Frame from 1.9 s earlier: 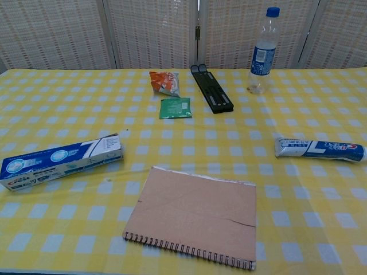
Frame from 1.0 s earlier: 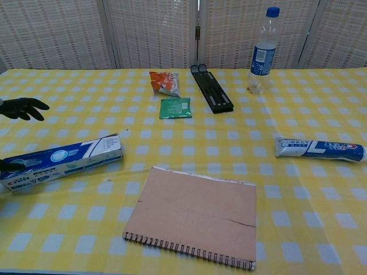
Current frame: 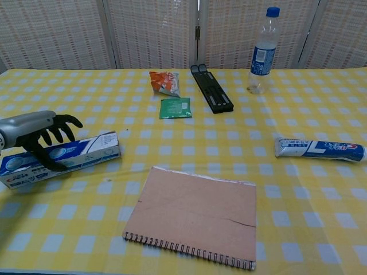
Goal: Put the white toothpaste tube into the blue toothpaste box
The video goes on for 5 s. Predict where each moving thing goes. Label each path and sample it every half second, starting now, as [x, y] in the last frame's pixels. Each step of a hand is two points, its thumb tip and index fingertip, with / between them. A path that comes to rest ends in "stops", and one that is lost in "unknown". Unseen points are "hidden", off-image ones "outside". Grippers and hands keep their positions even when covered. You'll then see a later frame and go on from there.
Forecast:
blue toothpaste box: [60, 160] [55, 156] [53, 150] [50, 146] [48, 142] [47, 140] [46, 139] [40, 136] [34, 133] [29, 130] [24, 126]
white and blue toothpaste tube: [323, 150] [323, 150] [323, 150] [323, 150] [323, 150] [323, 150] [323, 150] [323, 150] [323, 150] [323, 147] [321, 129]
left robot hand: [67, 168]/[82, 126] [62, 166]/[72, 132] [60, 163]/[68, 123] [56, 161]/[66, 112] [54, 157]/[66, 105] [54, 155]/[67, 103] [52, 154]/[65, 102] [46, 152]/[59, 99] [41, 148]/[53, 95] [36, 145]/[47, 92] [31, 142]/[40, 89]
right robot hand: outside outside outside outside [366, 115]/[352, 96] [357, 130]/[341, 113] [347, 148]/[331, 131] [335, 155]/[322, 137] [325, 158]/[314, 141] [321, 154]/[314, 138] [316, 134]/[314, 119]

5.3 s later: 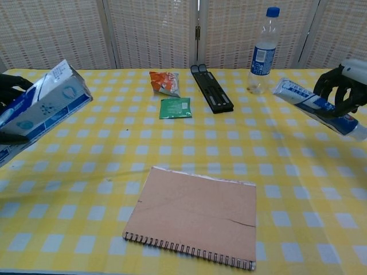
blue toothpaste box: [22, 124] [32, 115] [68, 111] [90, 101] [98, 95] [122, 100] [133, 97] [137, 88] [135, 83] [134, 79] [132, 72]
white and blue toothpaste tube: [320, 109] [317, 27] [280, 0] [227, 0] [209, 0] hidden [198, 0] hidden hidden hidden hidden
left robot hand: [29, 140]/[35, 87] [40, 131]/[38, 77] [73, 130]/[70, 73] [96, 122]/[90, 63] [104, 117]/[96, 61] [128, 120]/[119, 68] [139, 117]/[130, 67] [144, 107]/[132, 60] [142, 103]/[130, 57] [141, 98]/[128, 54] [139, 92]/[125, 48]
right robot hand: [314, 112]/[316, 96] [314, 26]/[324, 9] outside outside outside outside outside outside outside outside outside

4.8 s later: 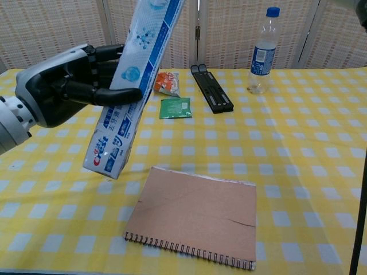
blue toothpaste box: [134, 74] [130, 69] [123, 69] [126, 70] [130, 67] [130, 61] [125, 58] [115, 64] [93, 104] [67, 136] [56, 159]
left robot hand: [142, 94]/[127, 50] [135, 88]/[122, 45] [130, 89]/[115, 48] [132, 91]/[117, 50] [135, 87]/[119, 49] [134, 79]/[117, 45] [129, 76]/[111, 42] [119, 82]/[105, 44] [96, 122]/[100, 76] [69, 152]/[86, 113] [47, 165]/[76, 123]
right robot hand: outside outside outside outside outside outside outside outside outside [336, 21]/[323, 0] [361, 23]/[364, 0]

